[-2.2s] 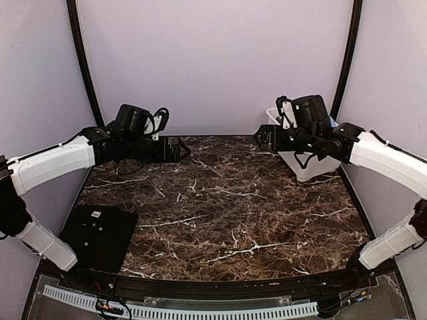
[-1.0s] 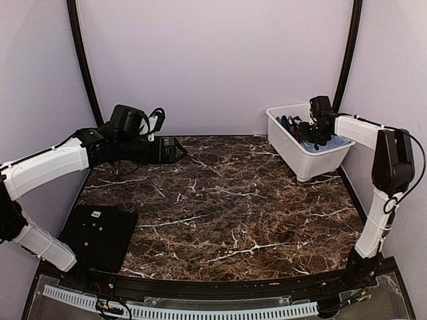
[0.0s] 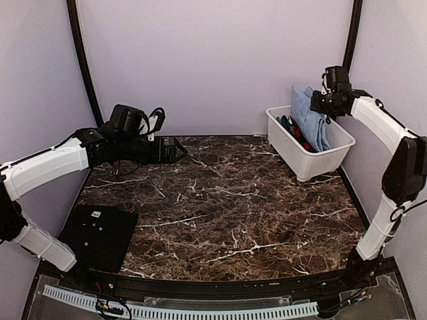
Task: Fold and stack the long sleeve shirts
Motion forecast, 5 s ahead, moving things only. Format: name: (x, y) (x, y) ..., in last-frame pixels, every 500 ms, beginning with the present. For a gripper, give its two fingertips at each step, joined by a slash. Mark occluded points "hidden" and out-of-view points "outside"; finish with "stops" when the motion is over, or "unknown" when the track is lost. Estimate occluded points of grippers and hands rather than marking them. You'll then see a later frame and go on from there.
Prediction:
light blue long sleeve shirt: (310, 120) (282, 98) (242, 133) (229, 175) (224, 200) (224, 200) (224, 201) (219, 207) (213, 219) (212, 227) (212, 227)
robot's left gripper: (165, 156)/(187, 153) (167, 157)/(189, 154) (160, 154)/(183, 149) (158, 161)/(181, 155) (172, 176)/(194, 172) (187, 173)/(201, 170) (196, 173)/(197, 173) (177, 207)/(178, 207) (161, 235)/(166, 234) (162, 203)/(174, 201) (179, 192)/(191, 190)
robot's right gripper: (316, 105)/(316, 105) (296, 75)/(297, 76) (251, 115)/(252, 115) (229, 160)/(243, 161) (248, 183)/(267, 182) (249, 185)/(262, 186) (252, 188)/(252, 188) (235, 218)/(235, 218) (241, 245)/(249, 242) (243, 217)/(259, 216) (230, 206)/(246, 205)

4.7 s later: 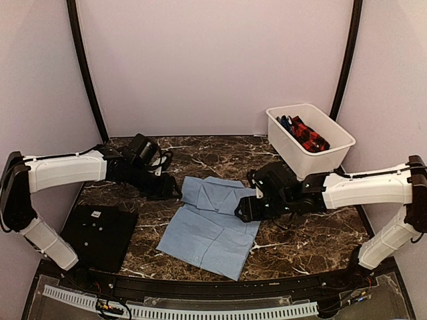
light blue long sleeve shirt: (212, 227) (212, 227) (212, 226) (214, 212) (216, 197) (219, 191) (222, 188) stops
robot's left gripper: (169, 198)/(181, 196) (181, 191)/(193, 189) (192, 186)/(192, 185) (180, 154)/(180, 154) (180, 158)/(180, 157) (180, 146)/(183, 145) (172, 156)/(186, 152) (178, 187)/(191, 184) (183, 195)/(192, 192) (191, 195)/(192, 194) (201, 191)/(201, 191)
robot's right gripper: (236, 212)/(253, 211) (228, 206)/(244, 205) (228, 202)/(229, 202) (243, 175)/(243, 175) (263, 165)/(263, 165) (274, 152)/(275, 152) (261, 160)/(277, 157) (252, 194)/(269, 190) (253, 196)/(268, 195) (254, 195)/(263, 195) (256, 198)/(261, 198)

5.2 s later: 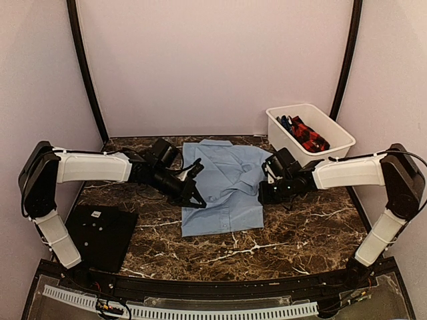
light blue long sleeve shirt: (224, 186) (223, 193) (226, 218) stops
robot's left gripper: (205, 207)/(205, 206) (200, 256)/(200, 256) (191, 271)/(195, 273) (182, 217)/(193, 218) (183, 210)/(195, 210) (184, 206)/(196, 206) (183, 206)/(195, 206) (193, 206)/(201, 206) (185, 205)/(195, 206) (185, 207)/(195, 209) (189, 209)/(193, 209)
robot's right gripper: (259, 199)/(261, 199) (263, 189)/(271, 189) (253, 210)/(261, 209) (249, 235)/(258, 233) (249, 229)/(259, 228) stops

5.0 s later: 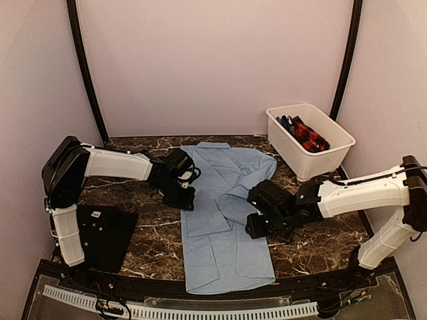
light blue long sleeve shirt: (226, 218) (226, 217) (219, 212) (219, 213) (209, 208) (203, 209) (204, 213) (206, 215) (195, 211) (185, 208) (182, 206)
robot's left gripper: (190, 209)/(193, 209) (184, 196)/(185, 196) (144, 153)/(144, 153) (136, 140)/(136, 140) (87, 100)/(88, 99) (94, 105)/(95, 105) (142, 146)/(142, 146) (163, 174)/(163, 174) (153, 185)/(154, 185) (143, 172)/(144, 171) (147, 168)/(153, 165)
robot's right gripper: (246, 230)/(257, 227) (244, 222)/(255, 220) (249, 211)/(260, 210) (247, 206)/(259, 204) (239, 209)/(252, 207) (237, 214)/(250, 211) (236, 213)/(249, 210) (236, 212)/(249, 209) (237, 211)/(250, 209) (236, 207)/(250, 205) (213, 203)/(228, 197)

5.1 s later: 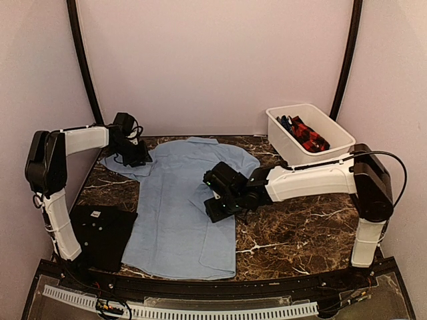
light blue long sleeve shirt: (181, 205) (184, 208) (189, 211) (189, 212) (189, 212) (189, 212) (189, 212) (192, 211) (196, 209) stops
robot's left gripper: (147, 164)/(153, 161) (160, 180)/(167, 177) (163, 186)/(170, 183) (166, 186)/(172, 184) (165, 203)/(171, 200) (160, 207)/(166, 204) (159, 206)/(166, 204) (158, 205)/(164, 203) (156, 205)/(162, 202) stops
robot's right gripper: (208, 213)/(222, 206) (215, 246)/(226, 239) (226, 255)/(237, 247) (214, 227)/(231, 218) (211, 223)/(228, 212) (215, 221)/(229, 213) (223, 220)/(228, 217) (256, 180)/(256, 180) (295, 135)/(296, 135) (308, 109)/(308, 109) (317, 85)/(318, 85)

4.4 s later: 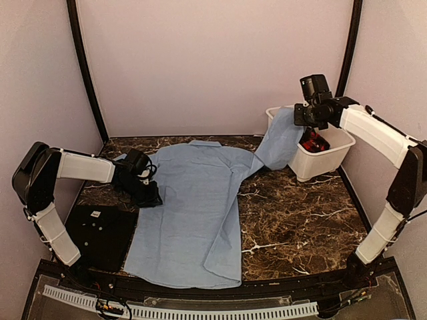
light blue long sleeve shirt: (196, 205) (197, 207) (198, 209) (198, 209) (199, 209) (199, 209) (202, 211) stops
robot's left gripper: (155, 205)/(161, 203) (154, 204)/(160, 202) (159, 201)/(168, 200) (192, 223)/(202, 223) (209, 235)/(218, 236) (225, 232)/(225, 232) (249, 239)/(253, 239) (255, 236)/(268, 235) (254, 212)/(267, 209) (238, 205)/(251, 203) (232, 207)/(245, 205)
robot's right gripper: (304, 116)/(305, 116) (319, 91)/(321, 91) (295, 112)/(301, 113) (263, 180)/(273, 180) (264, 187)/(274, 188) (267, 187)/(277, 188) (275, 179)/(286, 180) (280, 177)/(296, 179) (297, 163)/(316, 168) (309, 151)/(326, 159) (308, 151)/(321, 159)

